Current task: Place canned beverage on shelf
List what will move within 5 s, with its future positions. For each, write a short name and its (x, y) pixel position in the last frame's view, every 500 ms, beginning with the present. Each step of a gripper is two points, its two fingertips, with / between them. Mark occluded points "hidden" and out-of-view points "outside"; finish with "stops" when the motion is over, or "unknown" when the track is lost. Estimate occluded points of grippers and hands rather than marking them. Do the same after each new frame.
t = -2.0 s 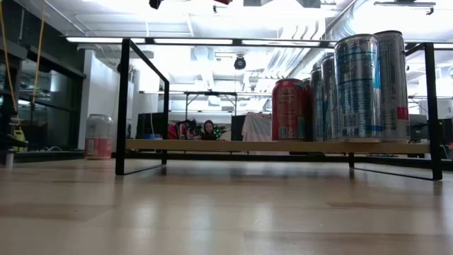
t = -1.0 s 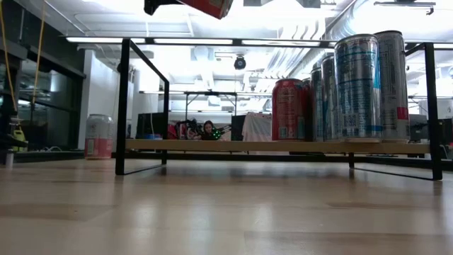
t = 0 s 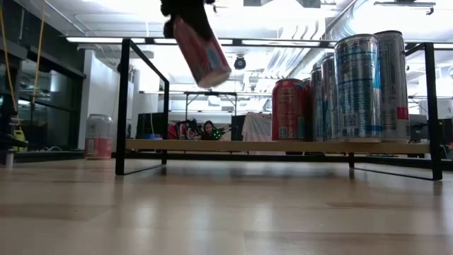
red soda can: (201, 50) (197, 81) (191, 101) (183, 102) stops
robot's left gripper: (200, 54)/(206, 41) (198, 97)/(203, 90) (195, 100)/(201, 93) (183, 102)/(185, 97) (184, 102)/(186, 97) (184, 102)/(187, 96) (183, 100)/(184, 89) (199, 43)/(202, 22) (187, 55)/(189, 46) (159, 60)/(159, 60) (164, 75)/(164, 75)

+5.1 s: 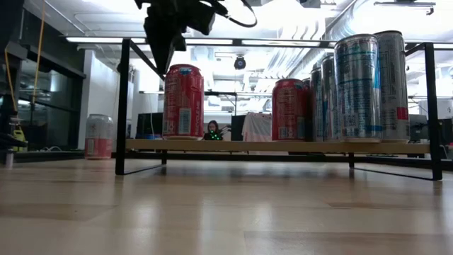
red soda can: (183, 102) (199, 103) (227, 103) (241, 104) (254, 105) (263, 104) (270, 104) (277, 103) (283, 105) (292, 106) (296, 106)
robot's left gripper: (163, 75)/(163, 75) (178, 86)/(178, 86) (205, 83)/(205, 83) (229, 88)/(229, 88) (233, 106)/(233, 106) (251, 96)/(251, 96) (242, 93)/(242, 93) (260, 85)/(260, 85) (264, 86)/(264, 86) (271, 88)/(271, 88) (245, 70)/(245, 70)

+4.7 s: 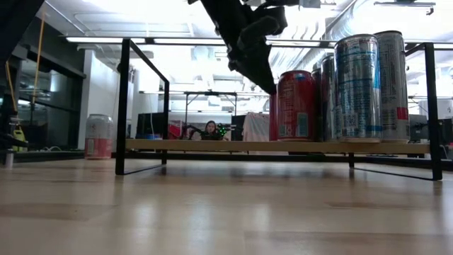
robot's left gripper: (271, 92)/(271, 92) (228, 44)/(228, 44) outside outside outside outside outside outside (135, 14)/outside (80, 89)/(105, 93) (88, 109)/(114, 110)

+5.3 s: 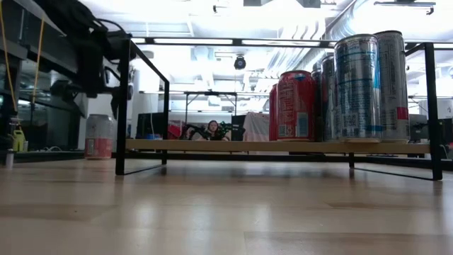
white and pink can: (98, 137) (101, 137) (115, 129) (167, 30) (201, 2) (212, 4) (214, 23) (219, 75) (228, 103) (231, 103) (233, 103)
robot's left gripper: (88, 116)/(114, 116) (90, 126)/(115, 127) (103, 123)/(118, 122) (156, 30)/(164, 21) outside outside outside (212, 56)/(217, 45) (225, 95)/(231, 90) (226, 95)/(232, 88) (224, 95)/(235, 81)

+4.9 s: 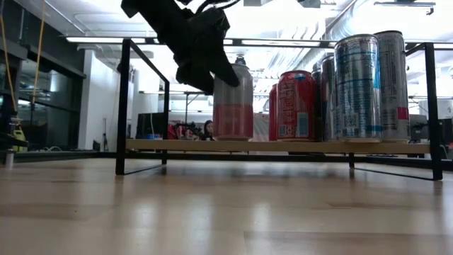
robot's left gripper: (224, 97)/(234, 86) (212, 45)/(219, 18) (194, 49)/(201, 18) (218, 55)/(218, 54) (218, 65)/(218, 65) (218, 63)/(218, 63) (219, 67)/(219, 67) (219, 66)/(219, 66) (219, 66)/(219, 66) (211, 86)/(211, 86) (226, 90)/(226, 90)
robot's right gripper: outside outside outside outside outside outside outside (287, 1)/(287, 1) (289, 8)/(289, 8) stops

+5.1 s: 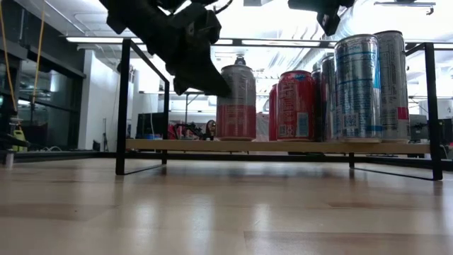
white and pink can: (236, 103) (244, 108) (250, 109) (251, 109) (253, 110) stops
robot's left gripper: (227, 94)/(227, 94) (227, 102)/(227, 102) (234, 94)/(234, 94) (243, 108)/(243, 108) (241, 113)/(241, 113) (245, 107)/(245, 107) (244, 107)/(244, 107) outside outside outside outside
robot's right gripper: (288, 7)/(288, 7) (288, 7)/(288, 7) (288, 7)/(288, 7) (287, 7)/(287, 7) (287, 7)/(287, 7) (287, 7)/(287, 7) (287, 7)/(287, 7) outside outside stops

